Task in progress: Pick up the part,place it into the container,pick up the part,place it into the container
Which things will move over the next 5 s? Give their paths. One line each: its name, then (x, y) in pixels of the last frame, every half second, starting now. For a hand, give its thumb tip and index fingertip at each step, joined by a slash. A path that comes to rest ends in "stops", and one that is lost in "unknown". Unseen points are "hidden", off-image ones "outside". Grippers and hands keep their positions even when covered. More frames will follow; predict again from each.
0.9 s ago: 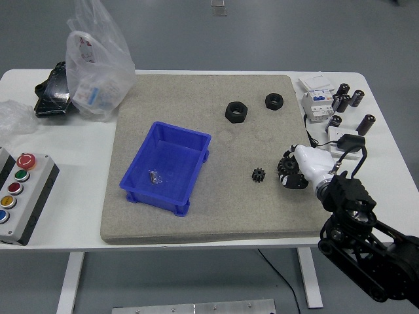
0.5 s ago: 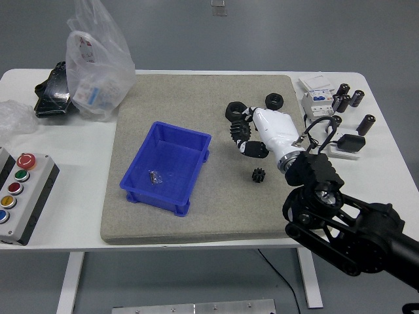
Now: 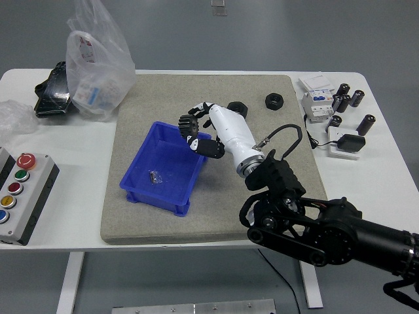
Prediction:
large black gear: (188, 126) (178, 150) (175, 154) (171, 174) (172, 188) (172, 194) stops
small black gear: hidden hidden hidden hidden (259, 175) (259, 175) (259, 175) (259, 174) (232, 148) (189, 137) (156, 162)
white and black robot hand: (189, 138)/(191, 113) (181, 159)/(181, 137) (178, 162)/(177, 139) (177, 161)/(179, 136) (233, 151)/(239, 126) (254, 162)/(258, 138) (251, 181)/(253, 158) (252, 180)/(253, 164) (228, 153)/(227, 140) (190, 141)/(189, 125) (183, 150)/(181, 128)

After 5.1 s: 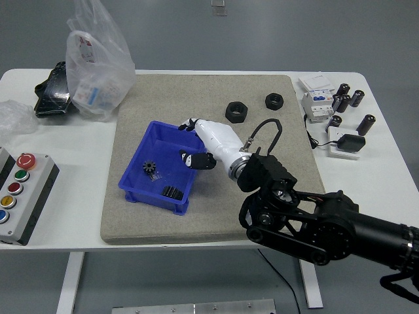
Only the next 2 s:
white and black robot hand: (181, 152)/(179, 128) (245, 123)/(252, 105) (302, 145)/(303, 132) (332, 142)/(323, 125) (352, 142)/(340, 124)

